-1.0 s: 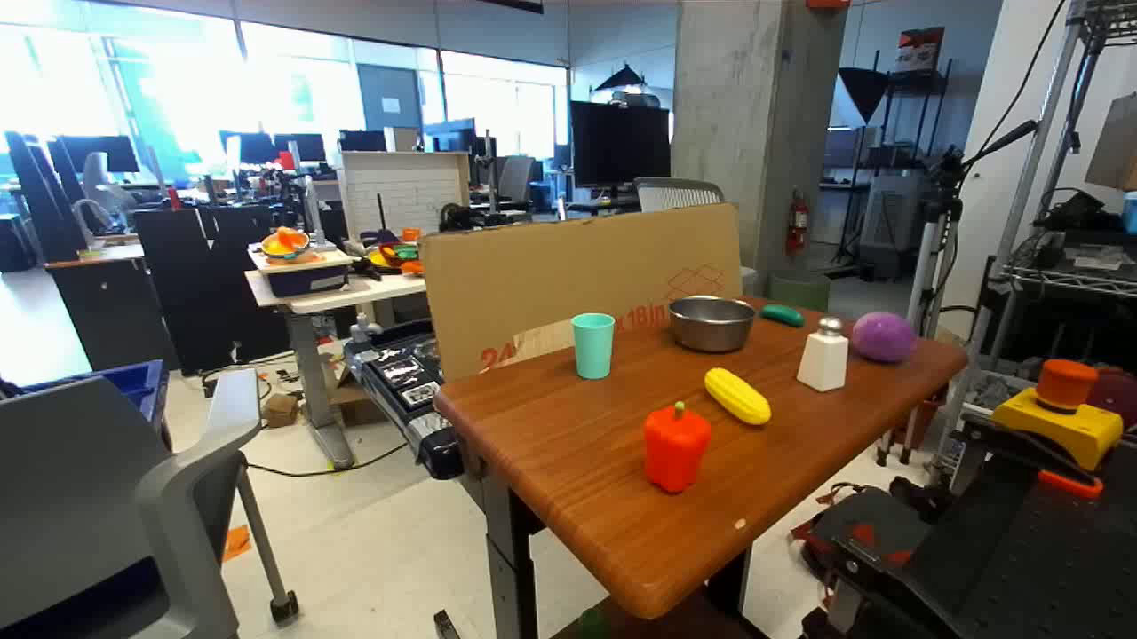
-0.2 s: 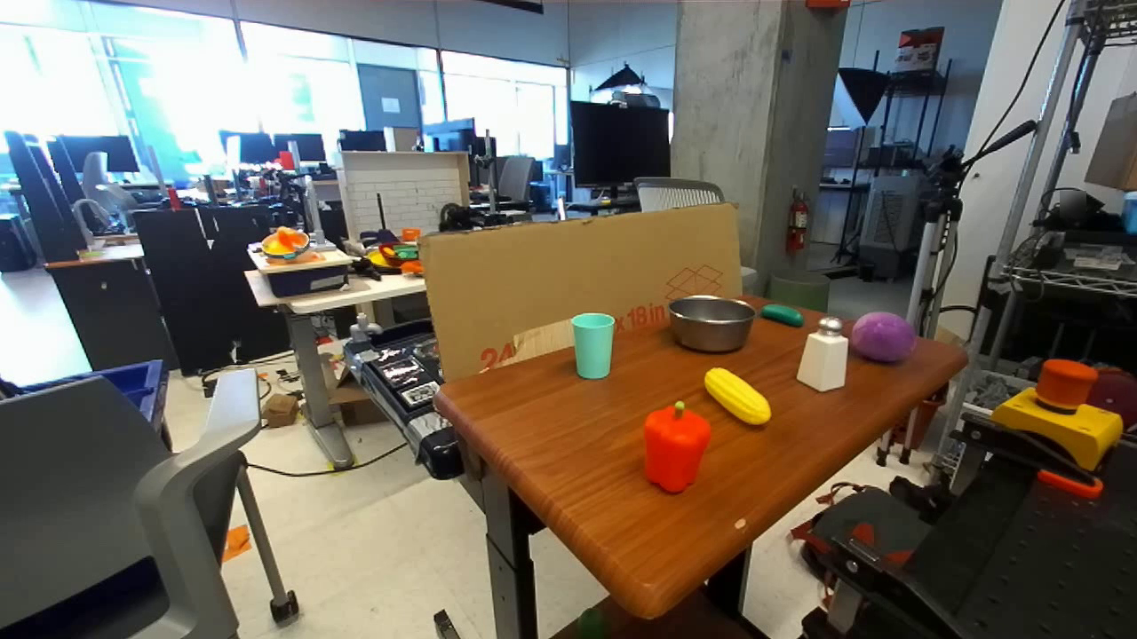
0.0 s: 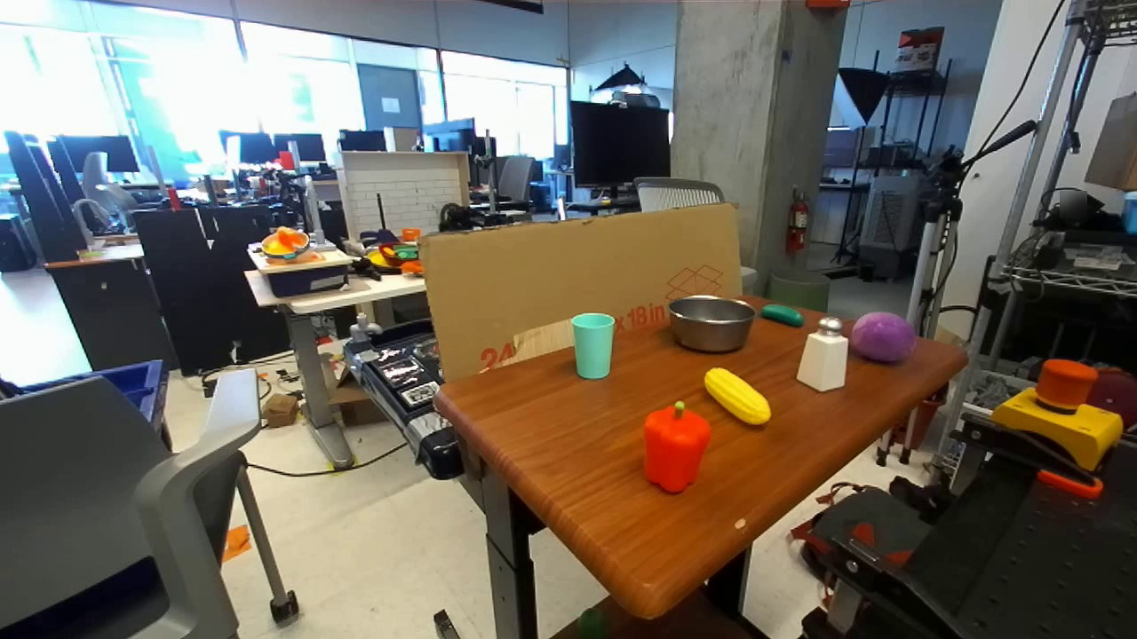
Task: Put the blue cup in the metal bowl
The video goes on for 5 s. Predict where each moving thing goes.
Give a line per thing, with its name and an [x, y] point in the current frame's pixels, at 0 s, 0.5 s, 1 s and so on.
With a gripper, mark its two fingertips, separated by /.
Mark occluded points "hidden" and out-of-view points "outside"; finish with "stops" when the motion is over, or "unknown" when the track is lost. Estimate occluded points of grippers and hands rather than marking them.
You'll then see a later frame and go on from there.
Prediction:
light blue cup: [593, 344] [593, 344] [593, 344] [593, 344] [593, 344] [593, 344] [593, 344] [593, 344] [597, 344] [613, 323] [645, 260]
gripper: outside outside [972, 45]/[967, 12] [783, 145]/[748, 141] [717, 203]/[674, 208] [679, 245]/[634, 257] [660, 275]/[615, 293] [645, 299]/[600, 318] [634, 327]/[608, 340] [610, 334]/[608, 335] [627, 260]/[625, 261]

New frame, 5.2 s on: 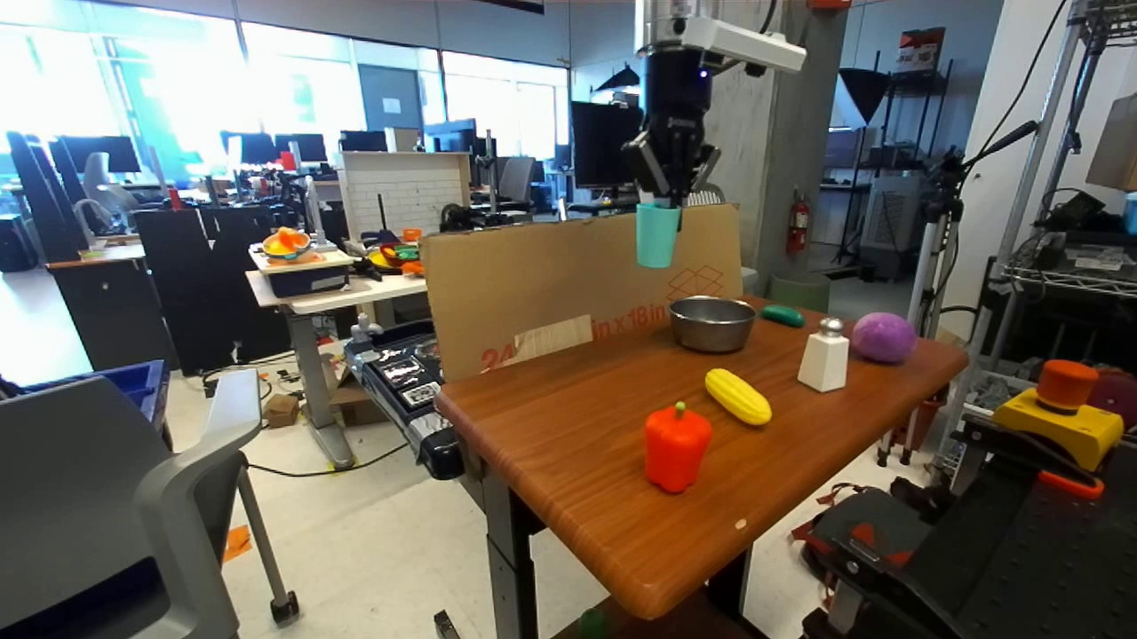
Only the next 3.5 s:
light blue cup: [657, 234] [734, 234] [743, 268] [732, 290] [715, 293] [706, 310] stops
gripper: [673, 230]/[671, 230] [761, 227]/[759, 227] [758, 266]/[756, 266] [747, 284]/[745, 285] [727, 288]/[725, 289] [722, 303]/[718, 304] [721, 297]/[693, 305] [719, 213]/[672, 222]

